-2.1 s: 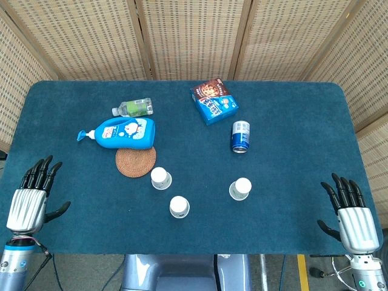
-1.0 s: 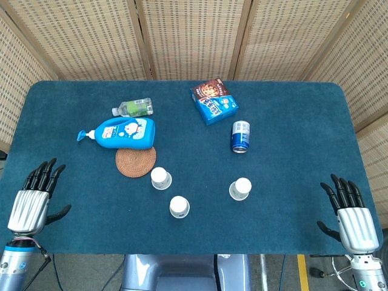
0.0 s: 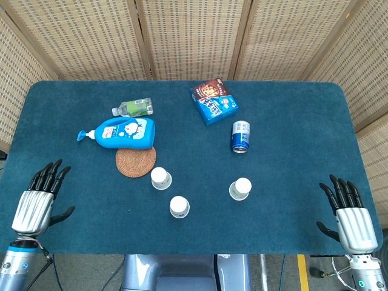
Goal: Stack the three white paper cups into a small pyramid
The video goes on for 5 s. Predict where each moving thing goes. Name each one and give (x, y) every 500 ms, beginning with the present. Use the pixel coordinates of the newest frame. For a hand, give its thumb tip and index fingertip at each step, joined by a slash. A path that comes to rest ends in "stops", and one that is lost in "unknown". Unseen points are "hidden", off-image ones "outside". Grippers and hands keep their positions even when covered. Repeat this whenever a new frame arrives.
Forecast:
white paper cup: (179, 207) (179, 207) (179, 207) (179, 207) (179, 207) (179, 207) (178, 210) (178, 202) (179, 184) (179, 178) (176, 173)
left robot hand: (74, 207)/(70, 167) (87, 207)/(89, 170) (120, 210)/(135, 178) (144, 207)/(161, 181) (156, 211)/(176, 187) (166, 214)/(185, 191) (166, 214)/(181, 197) (166, 207)/(179, 190) (167, 189)/(178, 171) (169, 184)/(178, 166) (165, 181)/(173, 162)
right robot hand: (317, 222)/(320, 184) (319, 222)/(323, 183) (323, 221)/(327, 182) (323, 220)/(329, 181) (324, 219)/(330, 181) stops

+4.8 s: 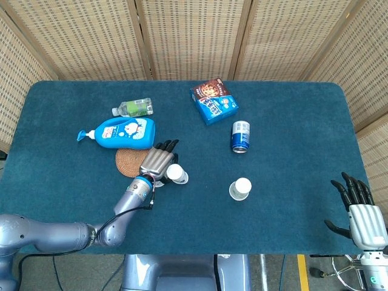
white paper cup: (240, 189) (240, 189) (240, 189) (240, 189) (240, 189) (240, 189) (240, 189) (240, 189) (240, 190) (233, 189) (212, 179)
left robot hand: (167, 181)/(176, 162) (162, 181)/(170, 161) (164, 175)/(174, 144) (129, 178)/(135, 143) (79, 210)/(81, 173) (63, 218)/(64, 179) (65, 218)/(66, 179) (66, 217)/(67, 179) (67, 217)/(68, 179) (66, 215)/(67, 177) (64, 214)/(65, 175)
right robot hand: (325, 221)/(332, 181) (326, 221)/(332, 181) (325, 221)/(331, 181) (324, 221)/(329, 182) (323, 221)/(330, 180) (293, 210)/(293, 171) (259, 206)/(251, 171) (249, 203)/(241, 171) (249, 200)/(242, 175) (242, 197)/(237, 178) (222, 188)/(215, 168)

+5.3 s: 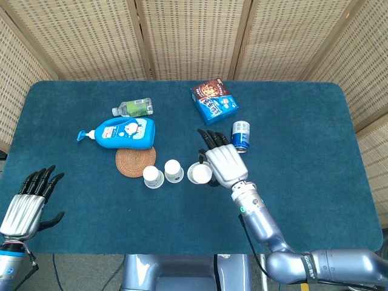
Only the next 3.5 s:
white paper cup: (199, 173) (175, 172) (159, 171) stops
left robot hand: (64, 213)/(64, 174) (64, 212)/(64, 173) (62, 209)/(61, 171) (62, 209)/(62, 171) (63, 210)/(62, 171) (67, 211)/(67, 173) (72, 213)/(73, 176) (73, 212)/(73, 175)
right robot hand: (210, 183)/(201, 162) (184, 181)/(175, 161) (168, 178)/(158, 159) (170, 176)/(160, 154) (186, 172)/(174, 136) (251, 172)/(246, 132) (301, 194)/(304, 154) (318, 215)/(324, 174)

